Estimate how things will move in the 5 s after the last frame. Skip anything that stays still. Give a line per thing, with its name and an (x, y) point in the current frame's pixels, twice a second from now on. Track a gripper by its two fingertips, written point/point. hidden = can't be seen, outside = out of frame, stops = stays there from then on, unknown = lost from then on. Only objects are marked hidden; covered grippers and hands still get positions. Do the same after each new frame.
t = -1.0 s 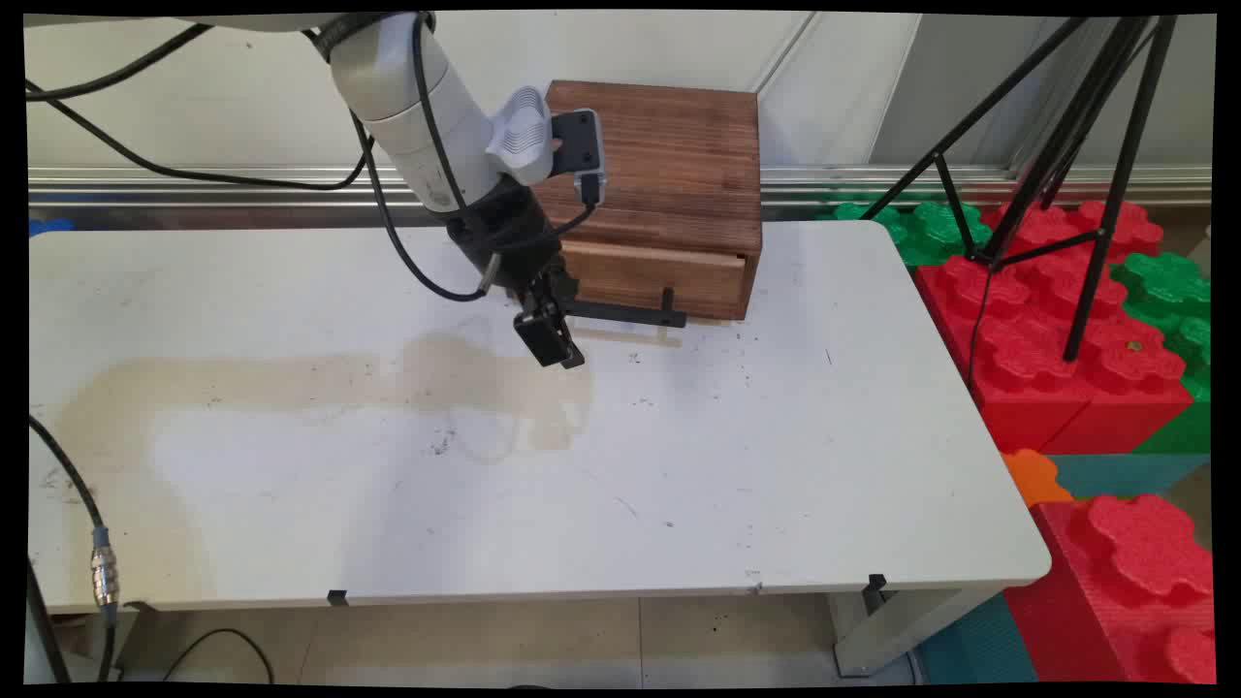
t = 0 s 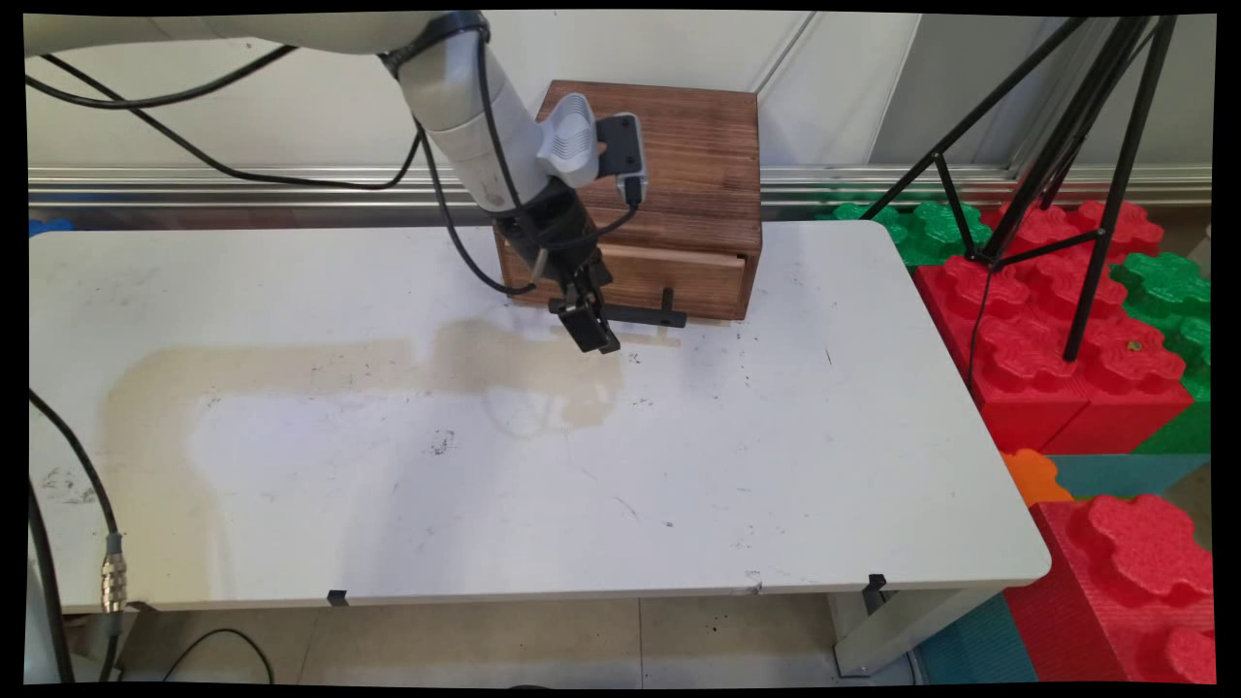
wooden drawer with black handle: (628, 244) (628, 244) (628, 244) (628, 244) (628, 244) (628, 244) (628, 246) (627, 253) (625, 263) (624, 272) (623, 282)
black two-finger gripper: (609, 349)/(605, 299) (614, 346)/(610, 297) (617, 344)/(614, 296) (608, 351)/(606, 303) (598, 359)/(597, 310) (590, 365)/(591, 316) (587, 372)/(589, 322) (589, 382)/(591, 331) (589, 397)/(591, 345) (589, 412)/(591, 358) (588, 428)/(590, 372)

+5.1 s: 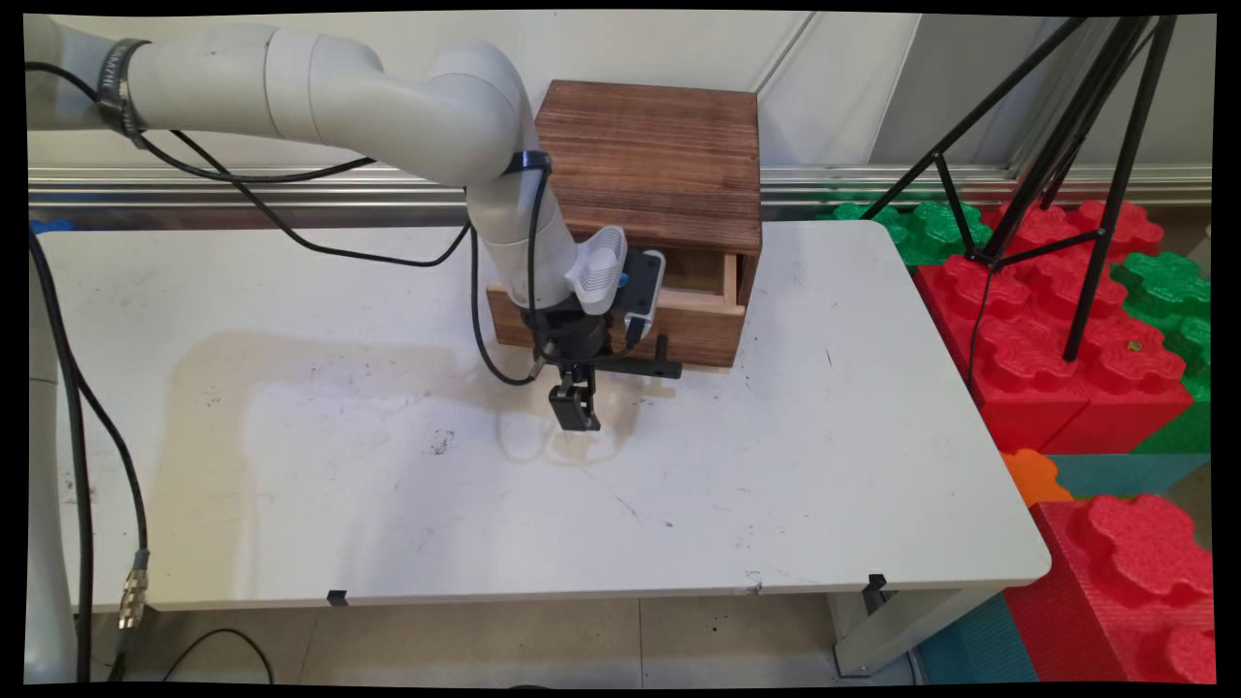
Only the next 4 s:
wooden drawer with black handle: (622, 283) (621, 292) (620, 301) (619, 310) (616, 322) (613, 335) (611, 348) (610, 359) (609, 366)
blue snack packet: hidden hidden (595, 289) (593, 298) (592, 310) (590, 323) (588, 337) (587, 350) (586, 359)
black two-finger gripper: (587, 430)/(589, 374) (584, 441)/(588, 385) (582, 456)/(586, 397) (582, 470)/(586, 412) (580, 492)/(584, 432) (578, 515)/(582, 452) (578, 539)/(582, 474) (578, 559)/(582, 492) (578, 572)/(582, 504)

